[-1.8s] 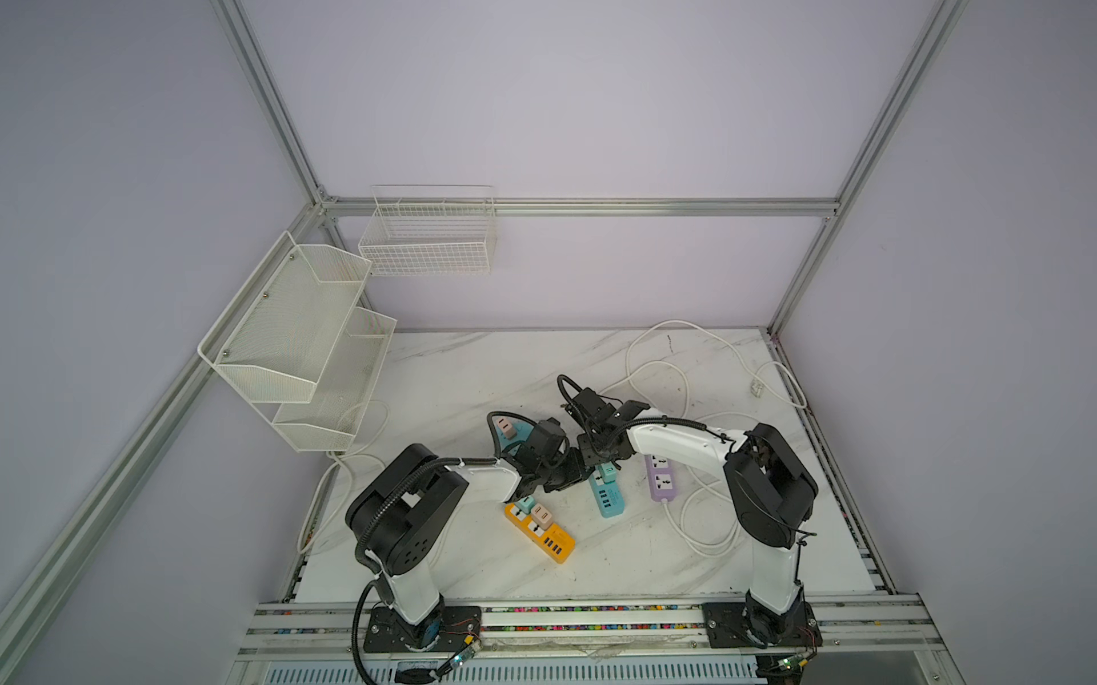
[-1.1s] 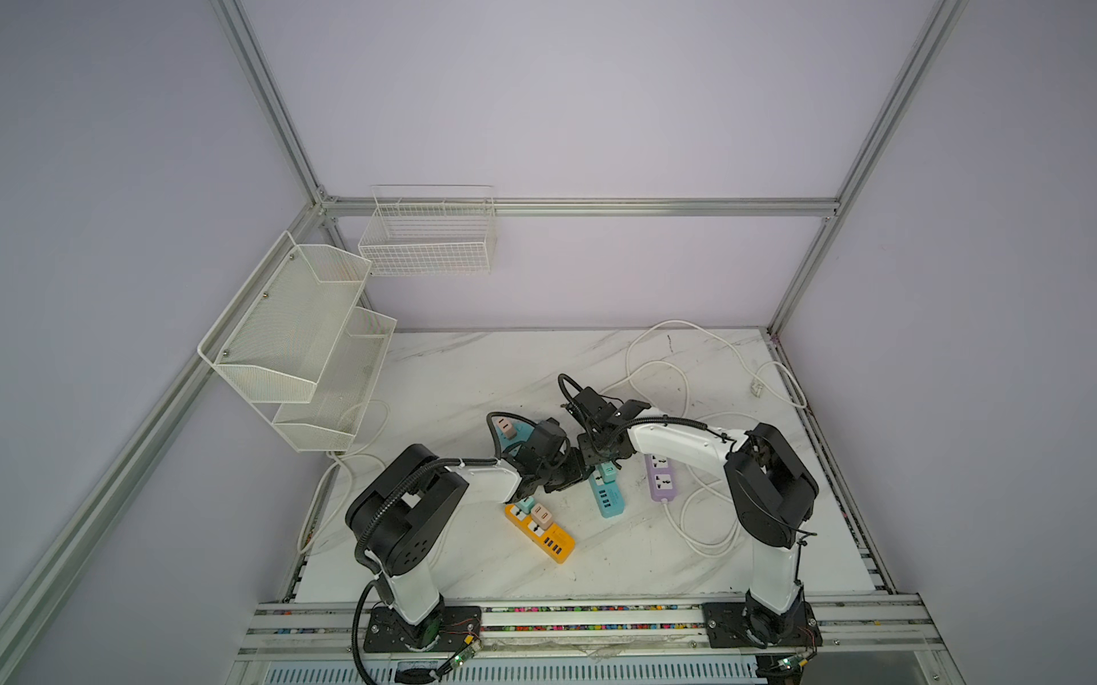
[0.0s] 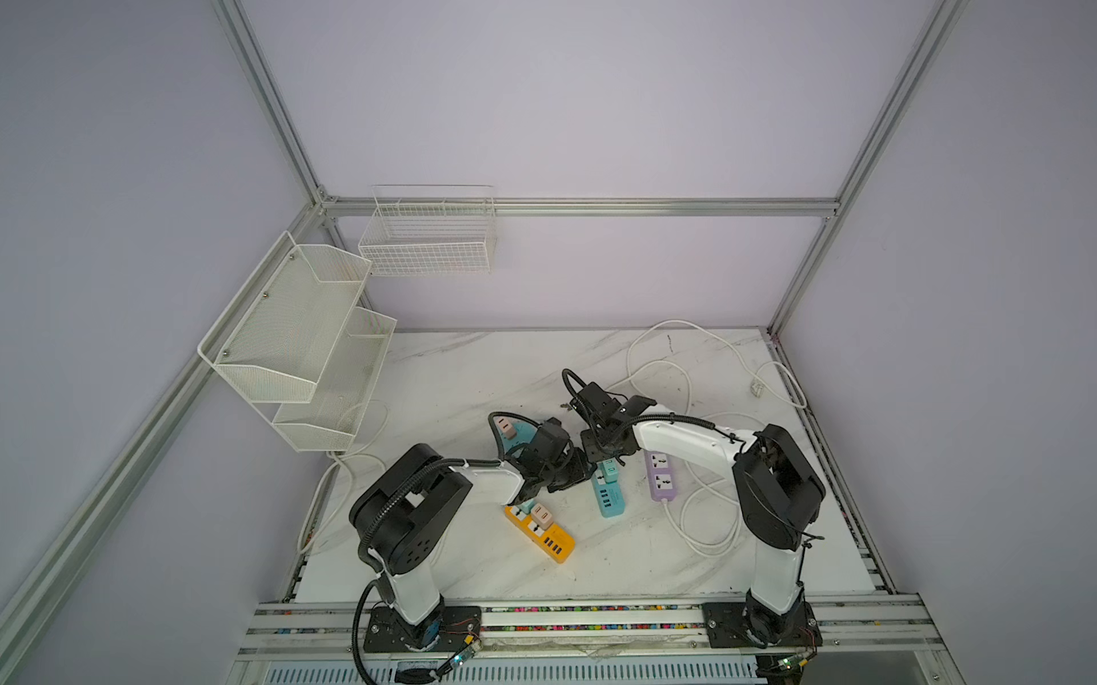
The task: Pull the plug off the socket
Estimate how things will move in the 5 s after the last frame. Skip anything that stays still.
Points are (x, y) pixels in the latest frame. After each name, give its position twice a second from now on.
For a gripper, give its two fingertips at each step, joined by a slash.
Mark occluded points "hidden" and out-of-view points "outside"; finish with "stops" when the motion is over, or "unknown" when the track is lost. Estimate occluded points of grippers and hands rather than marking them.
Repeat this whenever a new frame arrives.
green plug: (603, 456) (600, 450) hidden hidden (636, 432) (633, 434) (631, 435) (632, 436) (634, 437) (636, 438) hidden
robot's right gripper: (594, 449)/(605, 446) (590, 438)/(602, 436) (626, 413)/(637, 414) (633, 429)/(642, 432) (631, 429)/(639, 433) (627, 432)/(635, 436) (622, 431)/(631, 435) (620, 427)/(634, 433) (628, 427)/(648, 434) (628, 426)/(651, 431) (610, 446)/(635, 445)

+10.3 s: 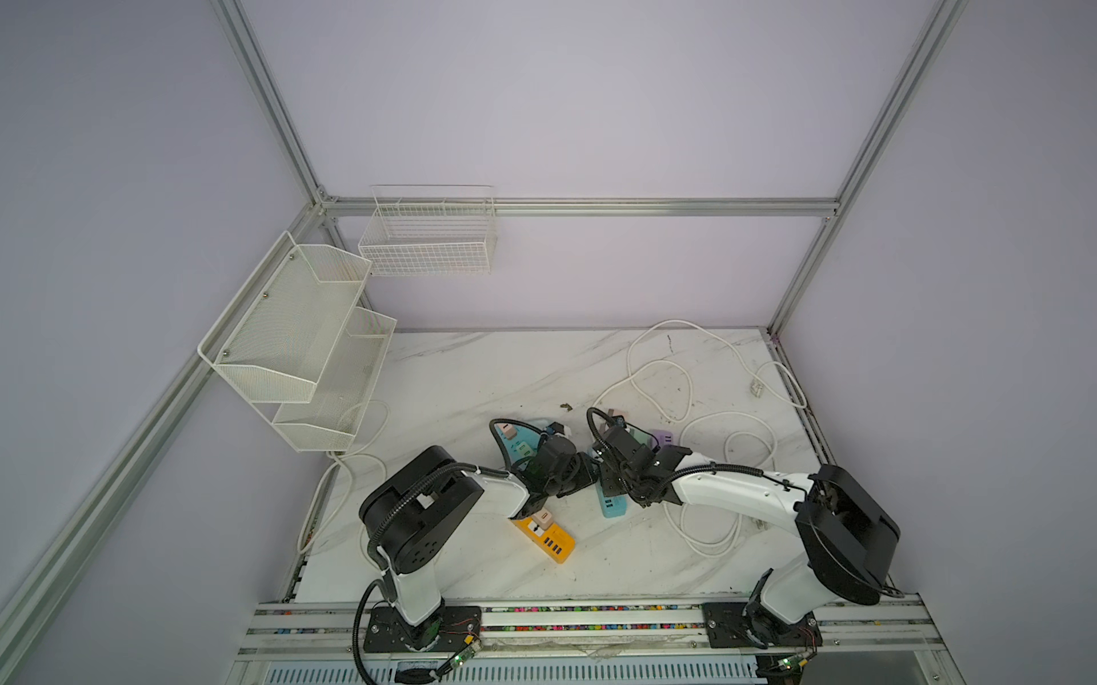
robot's left gripper: (592, 475)/(601, 471) (593, 476)/(606, 471) (584, 470)/(600, 465) (564, 456)/(583, 451) (554, 465)/(574, 459) (552, 465)/(573, 458) (541, 458)/(562, 451) (513, 456)/(535, 447) (493, 453)/(513, 440) (475, 452)/(491, 436) (472, 454)/(487, 438)
robot's right gripper: (607, 474)/(619, 472) (623, 454)/(634, 454) (631, 460)/(641, 462) (623, 460)/(632, 463) (620, 461)/(628, 464) (619, 456)/(635, 464) (625, 448)/(649, 456) (616, 446)/(643, 450) (578, 453)/(606, 448) (525, 464)/(551, 449) (516, 463)/(536, 449)

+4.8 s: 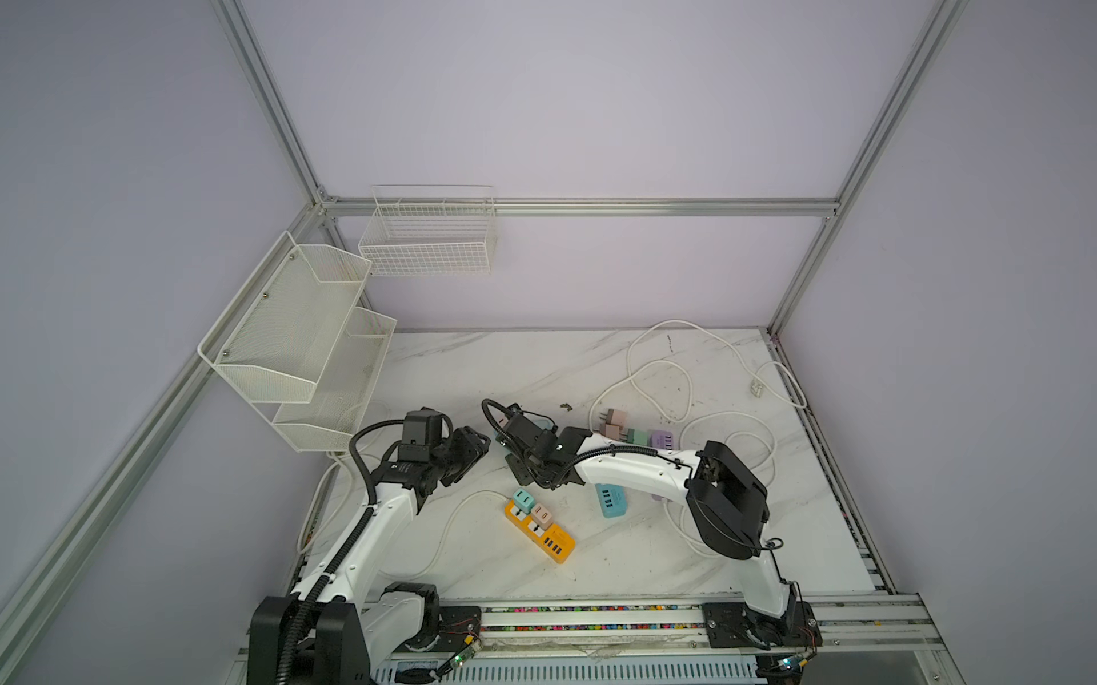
robot's left gripper: (474, 455)/(489, 439) (471, 454)/(486, 437) (476, 452)/(490, 435) (490, 448)/(504, 432) (523, 462)/(537, 449) (537, 453)/(550, 442) (545, 455)/(555, 446) stops
robot's right gripper: (517, 463)/(541, 448) (519, 462)/(535, 451) (523, 458)/(533, 451) (552, 454)/(562, 449) stops

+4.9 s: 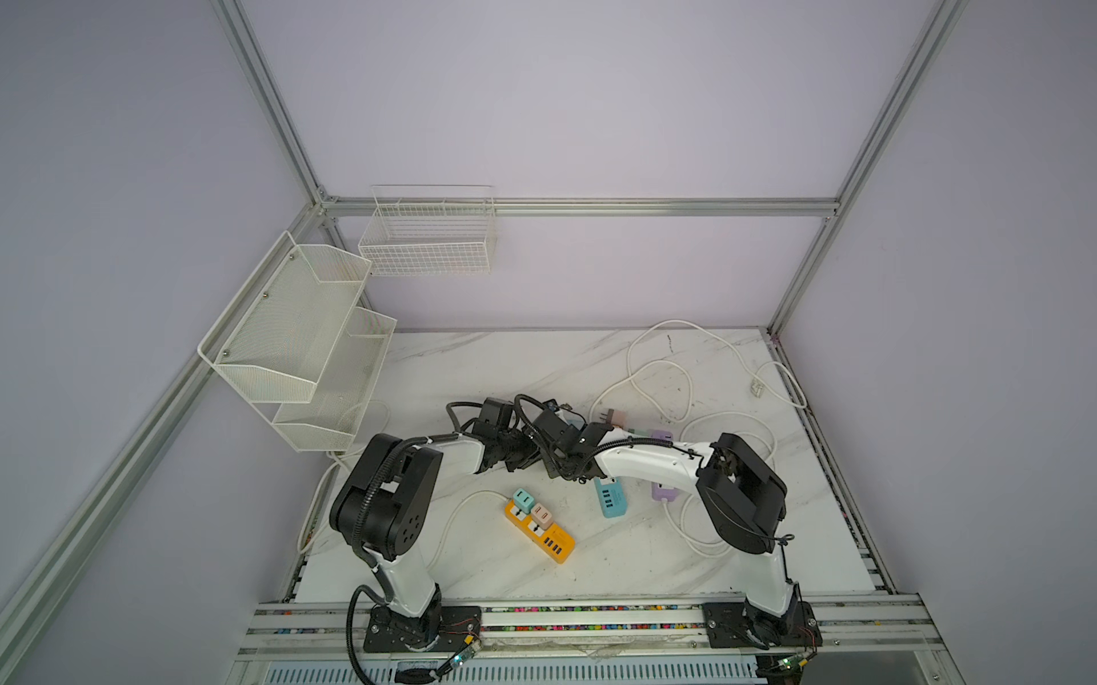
robot's left gripper: (547, 455)/(555, 449) (547, 456)/(555, 449) (549, 458)/(557, 452) (547, 460)/(558, 451) (547, 443)/(558, 431) (545, 439)/(558, 426) stops

